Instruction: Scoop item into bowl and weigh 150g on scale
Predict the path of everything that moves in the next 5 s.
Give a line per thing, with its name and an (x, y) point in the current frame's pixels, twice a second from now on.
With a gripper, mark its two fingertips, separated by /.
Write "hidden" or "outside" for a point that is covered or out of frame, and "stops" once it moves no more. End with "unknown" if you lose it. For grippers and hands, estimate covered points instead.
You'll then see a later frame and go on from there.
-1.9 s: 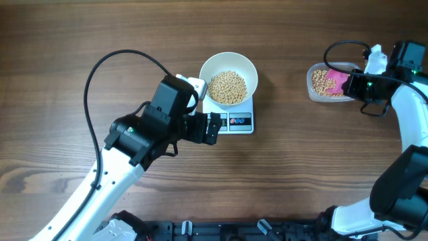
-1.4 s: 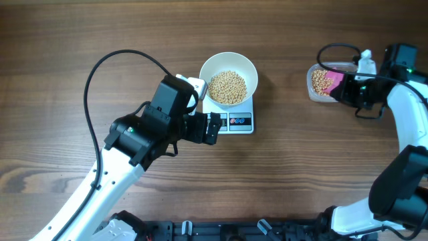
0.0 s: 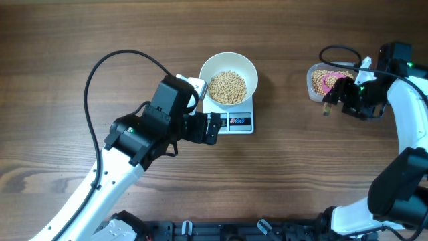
pink scoop: (331, 88) (332, 88) (333, 88) (334, 88) (334, 88) (334, 88) (334, 88) (334, 88) (336, 90) (348, 84) (339, 79)
robot's right gripper: (324, 99)/(341, 109) (330, 103)/(339, 114) (324, 101)/(331, 109) (320, 105)/(324, 110) (320, 107)/(323, 112) (319, 107)/(324, 113) (320, 108)/(324, 113) (321, 111)/(323, 113) (323, 113)/(323, 114) (339, 108)/(339, 108) (327, 102)/(327, 102)

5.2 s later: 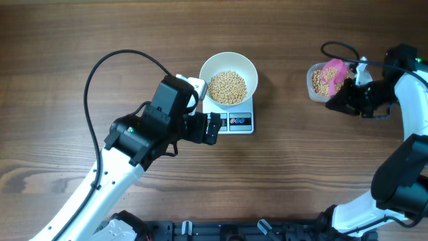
pink scoop: (334, 78) (340, 80) (340, 85) (339, 86) (338, 87) (338, 88) (341, 89) (342, 85) (344, 81) (349, 69) (342, 78)
robot's right gripper: (328, 105)/(328, 106) (334, 107)/(334, 107) (333, 106)/(337, 108) (330, 107)/(338, 113) (324, 102)/(331, 112) (323, 109)/(326, 113) (324, 112)/(324, 112) (332, 105)/(332, 105) (333, 110)/(334, 110) (337, 97)/(337, 97) (333, 105)/(333, 105)

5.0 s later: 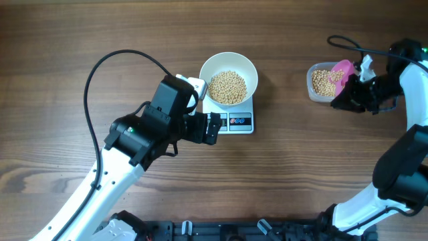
pink scoop: (342, 78) (342, 86) (338, 88) (337, 88) (337, 88) (338, 88) (338, 88) (340, 89) (346, 90) (346, 89) (342, 89)
robot's right gripper: (333, 105)/(333, 105) (337, 107)/(340, 109) (336, 107)/(341, 110) (354, 84)/(374, 110) (330, 87)/(336, 117) (330, 99)/(332, 112) (325, 103)/(328, 117) (328, 104)/(331, 116) (326, 110)/(327, 116) (326, 111)/(327, 115) (333, 105)/(333, 105)

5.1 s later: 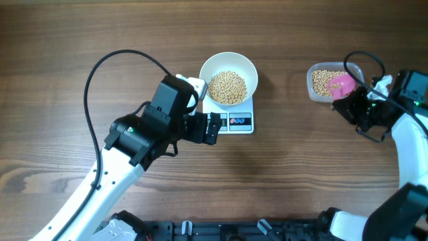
pink scoop: (342, 89) (334, 83) (333, 79) (341, 82) (336, 87) (335, 88) (335, 88) (335, 88) (335, 88) (337, 90) (331, 87)
robot's right gripper: (334, 104)/(334, 104) (340, 96)/(340, 96) (339, 99)/(340, 99) (344, 98)/(344, 98) (336, 97)/(349, 106) (329, 99)/(338, 121) (326, 97)/(327, 114) (321, 103)/(322, 119) (326, 102)/(326, 109) (324, 103)/(324, 104) (325, 102)/(325, 103)

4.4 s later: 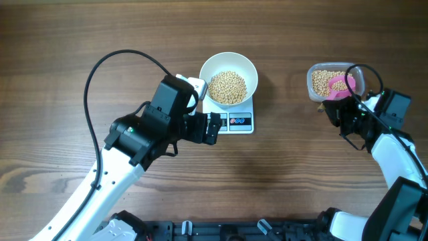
pink scoop: (338, 90) (332, 87) (328, 84) (330, 85) stops
robot's right gripper: (324, 103)/(324, 104) (324, 104)/(324, 104) (333, 96)/(333, 96) (341, 92)/(341, 92) (343, 87)/(343, 87) (342, 89)/(342, 89) (330, 89)/(337, 109) (315, 100)/(317, 124) (310, 102)/(311, 120) (315, 101)/(316, 115) (316, 99)/(317, 113)

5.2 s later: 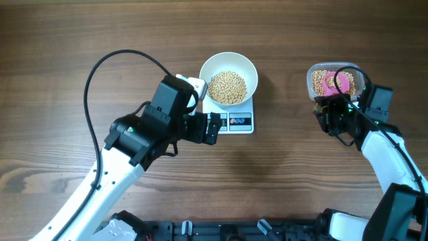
pink scoop: (332, 88) (332, 88) (335, 89) (335, 90) (333, 88) (331, 86) (331, 84) (334, 82) (340, 81) (340, 77) (340, 76)
robot's right gripper: (316, 99)/(317, 113) (312, 99)/(313, 112) (314, 108)/(314, 108) (313, 110)/(313, 110) (319, 100)/(319, 100) (333, 94)/(333, 95) (327, 98)/(327, 98) (338, 87)/(338, 87) (345, 90)/(345, 90) stops

